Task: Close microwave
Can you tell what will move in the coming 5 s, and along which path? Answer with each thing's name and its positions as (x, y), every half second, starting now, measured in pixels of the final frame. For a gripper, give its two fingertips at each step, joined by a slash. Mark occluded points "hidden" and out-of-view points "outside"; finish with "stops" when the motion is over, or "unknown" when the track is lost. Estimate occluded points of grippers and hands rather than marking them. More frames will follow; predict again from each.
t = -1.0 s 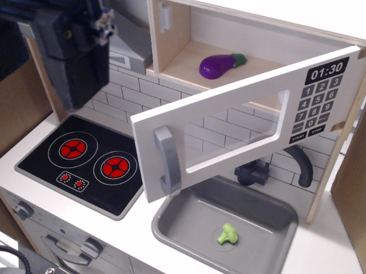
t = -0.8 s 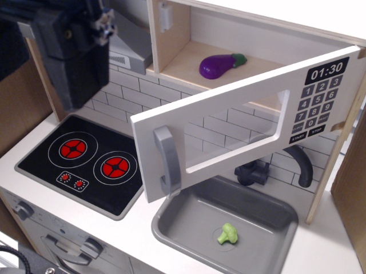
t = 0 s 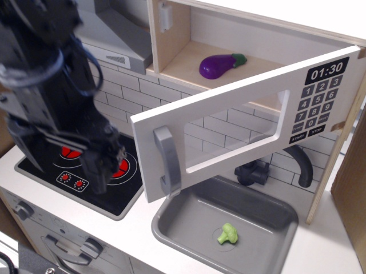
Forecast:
white microwave door: (247, 123) (247, 123) (247, 123) (247, 123) (247, 123) (247, 123) (247, 123) (247, 123) (244, 118) (239, 100) (238, 84)
black robot gripper: (42, 170)/(101, 192) (55, 182)/(109, 205) (56, 183)/(108, 207) (56, 183)/(108, 207) (56, 183)/(108, 207) (115, 200)/(174, 219) (197, 218)/(261, 233) (222, 224)/(280, 226) (204, 190)/(257, 189) (199, 159)/(251, 159) (198, 134)/(244, 134)

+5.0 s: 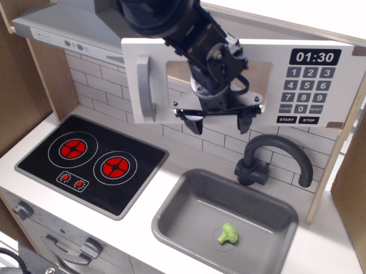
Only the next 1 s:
white microwave door: (238, 84) (242, 74) (246, 68)
black robot gripper: (198, 134)/(244, 134) (196, 120)/(239, 119) (197, 109)/(239, 108)

